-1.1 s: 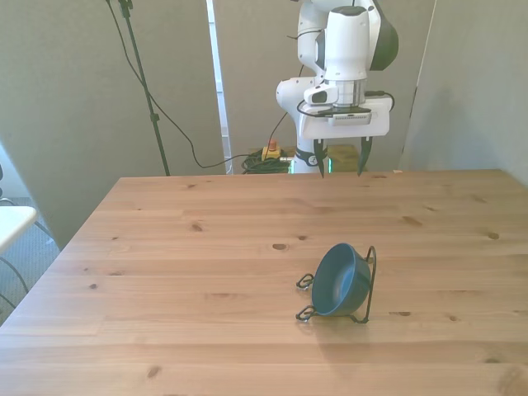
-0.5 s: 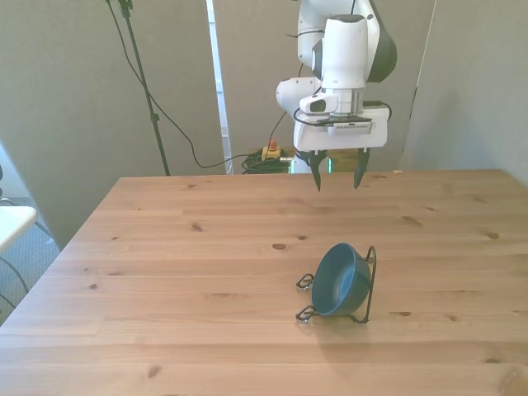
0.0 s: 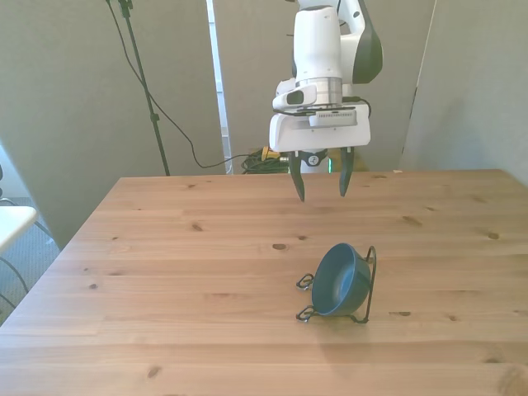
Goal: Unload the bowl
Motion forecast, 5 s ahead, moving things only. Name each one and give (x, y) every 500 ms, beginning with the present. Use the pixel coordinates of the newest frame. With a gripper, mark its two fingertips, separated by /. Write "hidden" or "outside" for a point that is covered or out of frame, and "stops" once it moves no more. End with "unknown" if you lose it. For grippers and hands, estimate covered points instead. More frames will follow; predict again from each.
blue bowl: (342, 280) (342, 280) (342, 280) (342, 280) (342, 280) (342, 280) (343, 281) (342, 270) (338, 250) (335, 229) (327, 223)
gripper: (303, 198)/(341, 193) (288, 218)/(329, 211) (302, 248)/(340, 234) (326, 263)/(356, 241) (327, 263)/(356, 240) (335, 261)/(352, 247) (342, 256)/(348, 251) (347, 253)/(347, 253) (356, 232)/(356, 232) (357, 209)/(357, 209) (350, 205)/(350, 205)

